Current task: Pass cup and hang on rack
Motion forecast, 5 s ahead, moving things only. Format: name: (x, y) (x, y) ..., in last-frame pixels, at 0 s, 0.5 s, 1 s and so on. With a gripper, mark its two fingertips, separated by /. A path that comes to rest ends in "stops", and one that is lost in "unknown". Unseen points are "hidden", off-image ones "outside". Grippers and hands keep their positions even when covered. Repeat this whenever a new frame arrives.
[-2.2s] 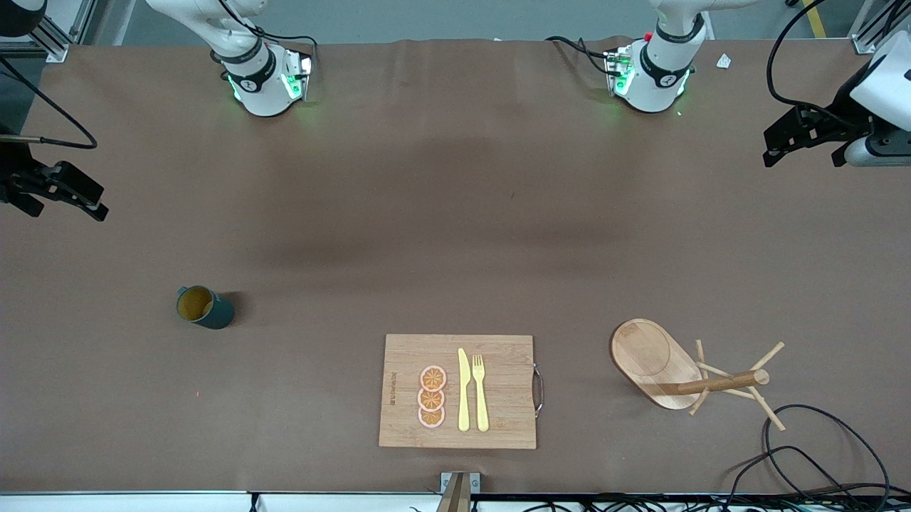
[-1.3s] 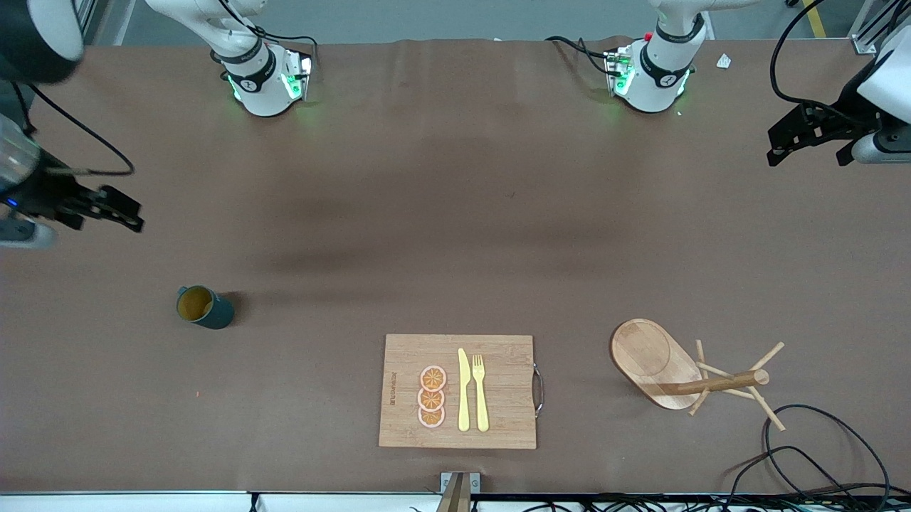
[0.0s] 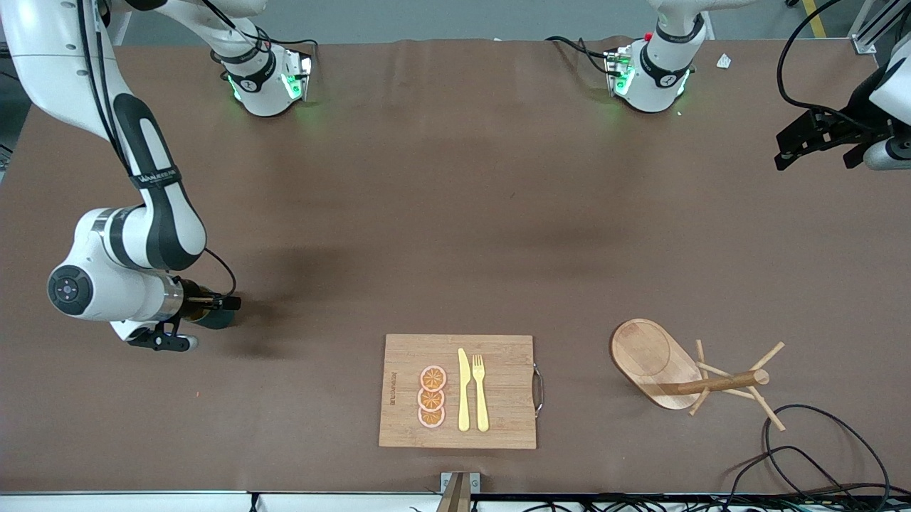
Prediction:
dark teal mug: (206, 307) (208, 307) (217, 307) (244, 306) (347, 290) (457, 274) (494, 271) stops
robot's left gripper: (780, 166)/(843, 164) (780, 166)/(843, 164) (780, 166)/(843, 164) (780, 166)/(843, 164) (778, 169)/(841, 167) (778, 169)/(840, 167) (778, 169)/(840, 167) (768, 170)/(828, 170) (746, 175)/(804, 176) (678, 188)/(733, 184) (574, 216)/(626, 201)
robot's right gripper: (201, 298)/(236, 302) (216, 301)/(233, 303) (221, 307)/(223, 307) (254, 302)/(256, 302) (361, 276)/(363, 276) (469, 260)/(471, 260) (504, 257)/(506, 257) (503, 258)/(508, 258) (486, 269)/(519, 266) (429, 291)/(472, 293) (261, 330)/(310, 328)

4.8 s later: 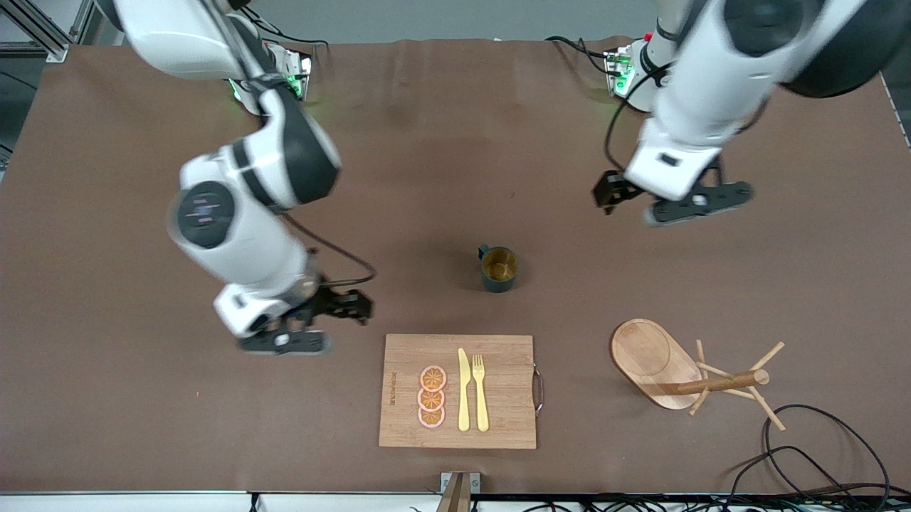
dark teal mug: (497, 269) (497, 269) (497, 269) (497, 269) (497, 269) (497, 269) (497, 269) (498, 269) (503, 273) (511, 280) (519, 287)
robot's left gripper: (608, 209)/(661, 197) (514, 235)/(559, 216) (461, 246)/(498, 226) (447, 250)/(479, 228) (457, 255)/(487, 234) (470, 259)/(501, 241) (472, 260)/(502, 242) (479, 264)/(504, 249) (485, 265)/(500, 256) (486, 262)/(492, 258) (490, 273)/(496, 266)
robot's right gripper: (315, 319)/(363, 319) (170, 331)/(219, 332) (74, 297)/(125, 299) (33, 232)/(89, 234) (33, 210)/(88, 213) (13, 200)/(71, 203) (21, 180)/(78, 183) stops

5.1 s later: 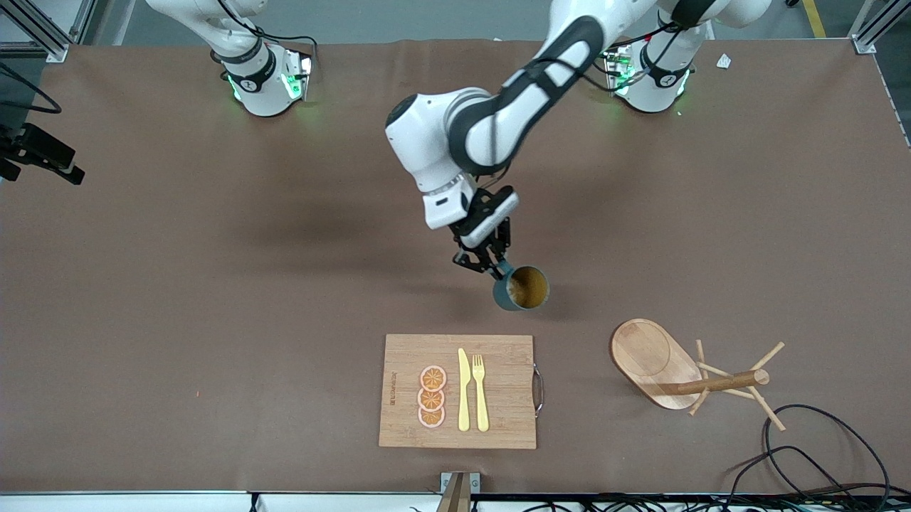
dark teal mug: (521, 289) (594, 303) (655, 319) (672, 337) (674, 349) (674, 357) (693, 364) (697, 366) stops
robot's left gripper: (500, 278)/(507, 271) (588, 296)/(594, 287) (642, 305)/(646, 295) (673, 323)/(672, 312) (681, 341)/(679, 330) (688, 349)/(687, 338) (707, 357)/(705, 347) (722, 364)/(718, 353) (722, 365)/(719, 355) (717, 366)/(714, 355) (732, 382)/(719, 341)

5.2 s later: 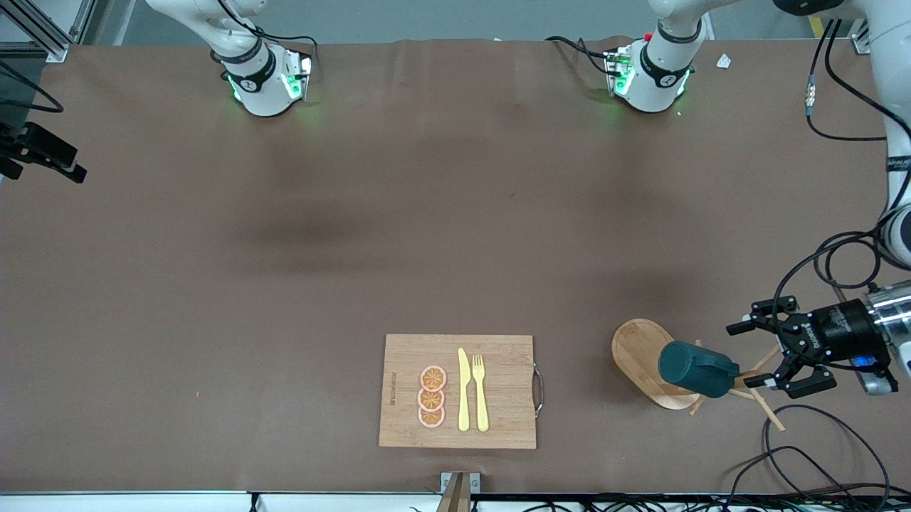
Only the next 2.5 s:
robot's left gripper: (747, 383)/(730, 334) (761, 312)/(765, 270) (760, 262)/(799, 229) (805, 209)/(866, 190) (803, 179)/(862, 166) (782, 168)/(841, 158)

